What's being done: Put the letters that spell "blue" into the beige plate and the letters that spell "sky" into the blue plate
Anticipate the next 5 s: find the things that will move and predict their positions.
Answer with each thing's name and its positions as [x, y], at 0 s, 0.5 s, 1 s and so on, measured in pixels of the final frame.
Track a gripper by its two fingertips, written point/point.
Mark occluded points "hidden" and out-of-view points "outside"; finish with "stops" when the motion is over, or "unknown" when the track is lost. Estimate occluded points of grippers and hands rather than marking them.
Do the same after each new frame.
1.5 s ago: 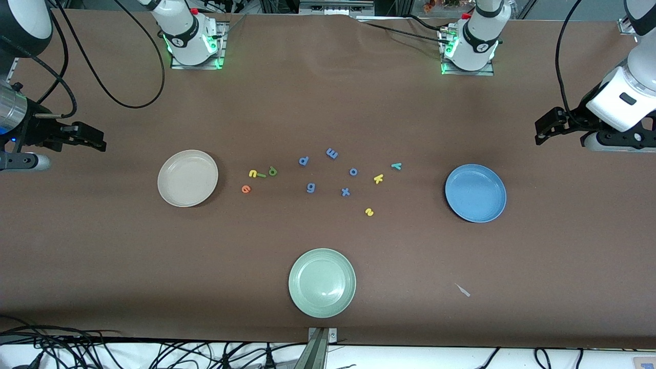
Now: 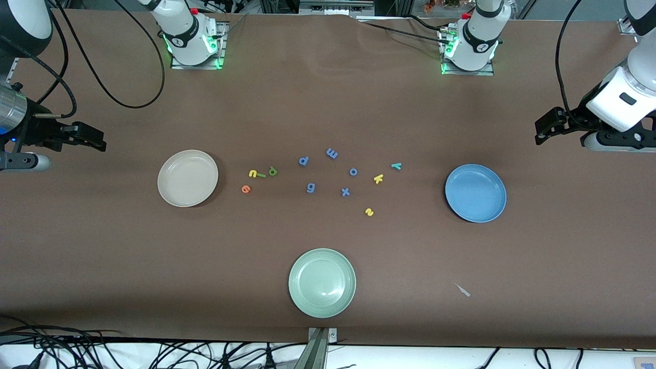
robot's left gripper: [537, 140]/[578, 142] [537, 140]/[578, 142] [537, 140]/[578, 142] [535, 142]/[576, 144] [515, 148]/[554, 152] [471, 173]/[507, 181] [407, 177]/[433, 194] [376, 175]/[395, 195] [369, 167]/[385, 187] [370, 168]/[383, 185] [372, 173]/[380, 184]
robot's right gripper: [63, 148]/[103, 147] [64, 147]/[104, 147] [67, 147]/[107, 146] [74, 148]/[114, 147] [84, 150]/[122, 149] [91, 149]/[128, 147] [131, 161]/[166, 158] [206, 172]/[235, 173] [217, 180]/[243, 181] [231, 183]/[257, 187] [231, 186]/[256, 190]

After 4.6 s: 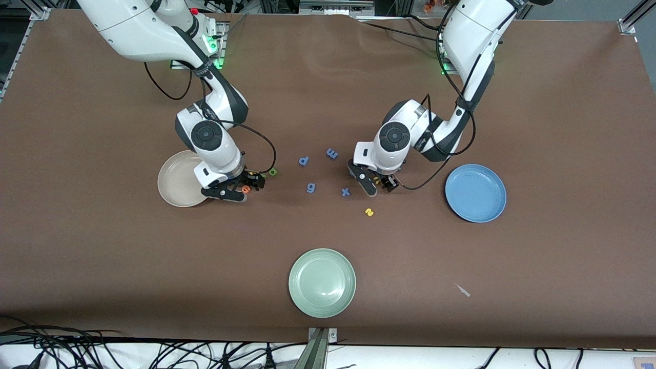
orange letter e: [246, 189] hidden hidden hidden hidden hidden [204, 189] stops
yellow letter k: [378, 178] [386, 181] [393, 183] [400, 186] hidden hidden hidden [472, 201] stops
robot's left gripper: [370, 168]/[383, 185] [372, 174]/[379, 184] [375, 178]/[379, 183] [402, 182]/[407, 187] [463, 190]/[469, 196] [474, 194]/[479, 199] [467, 190]/[481, 204] [426, 162]/[450, 181] [401, 151]/[418, 173] [397, 157]/[408, 179] [396, 160]/[403, 177]
robot's right gripper: [232, 184]/[257, 188] [232, 186]/[256, 190] [239, 189]/[252, 191] [234, 189]/[242, 190] [192, 181]/[202, 181] [186, 176]/[207, 177] [234, 168]/[253, 174] [241, 175]/[260, 181] stops

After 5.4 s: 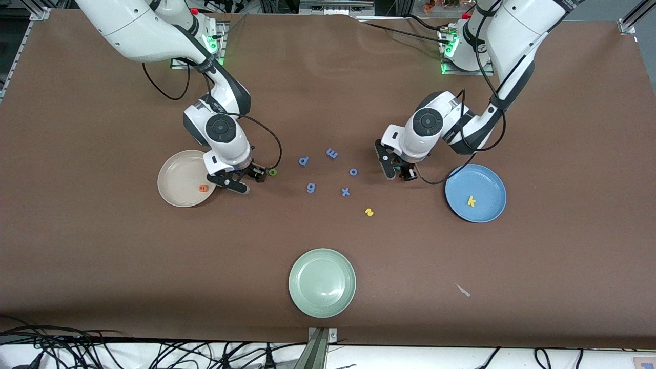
teal letter y: [397, 166] hidden hidden hidden hidden hidden hidden hidden [464, 197] stops
robot's left gripper: [395, 161]/[401, 175] [395, 166]/[397, 172] [403, 169]/[405, 175] [436, 180]/[438, 187] [476, 191]/[479, 198] [470, 195]/[472, 203] [465, 185]/[472, 210] [449, 182]/[464, 208] [406, 182]/[431, 198] [375, 192]/[404, 194] [391, 200]/[419, 195]
robot's right gripper: [240, 174]/[258, 180] [243, 172]/[260, 178] [244, 171]/[261, 177] [251, 174]/[257, 176] [226, 178]/[233, 180] [183, 182]/[191, 182] [185, 177]/[204, 177] [223, 164]/[241, 170] [248, 166]/[265, 174] [253, 166]/[271, 173] [245, 172]/[263, 179]

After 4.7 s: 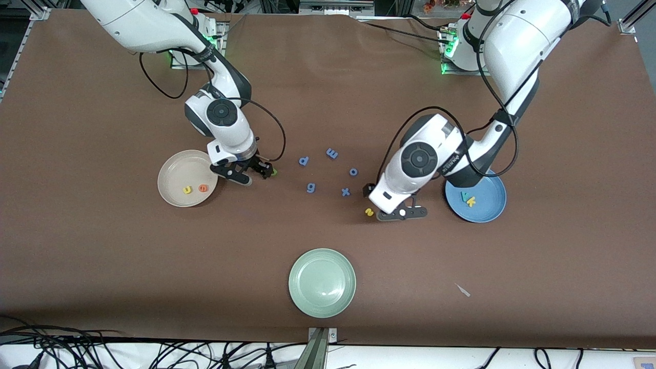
robot's left gripper: [372, 194]/[400, 192] [389, 198]/[417, 193] [363, 193]/[387, 181] [361, 212]/[382, 198] [360, 215]/[377, 202] [362, 214]/[374, 204] [365, 211]/[370, 208] [370, 214]/[376, 210] [410, 207]/[417, 204] [459, 192]/[466, 191] [462, 187]/[473, 186]
robot's right gripper: [248, 169]/[266, 176] [246, 173]/[264, 179] [248, 173]/[265, 180] [254, 170]/[270, 178] [257, 171]/[270, 177] [259, 172]/[269, 177] [260, 172]/[269, 177] [249, 175]/[258, 178] [201, 180]/[212, 180] [189, 176]/[211, 176] [237, 161]/[259, 169]

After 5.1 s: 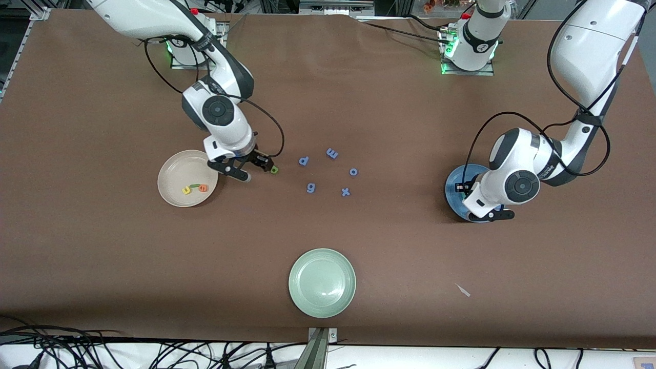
green letter b: [274, 169] [274, 169] [274, 169] hidden hidden hidden hidden hidden [182, 164] stops
robot's left gripper: [460, 185]/[475, 184] [465, 178]/[498, 176] [500, 175]/[538, 182] [510, 157]/[549, 165] [524, 152]/[564, 157] [535, 148]/[574, 152] stops
robot's right gripper: [244, 160]/[266, 169] [260, 163]/[281, 172] [264, 165]/[281, 172] [269, 167]/[278, 171] [263, 171]/[272, 174] [208, 164]/[219, 165] [167, 158]/[184, 157] [160, 159]/[191, 158] [123, 133]/[162, 131] [82, 121]/[122, 118] [84, 117]/[125, 113]

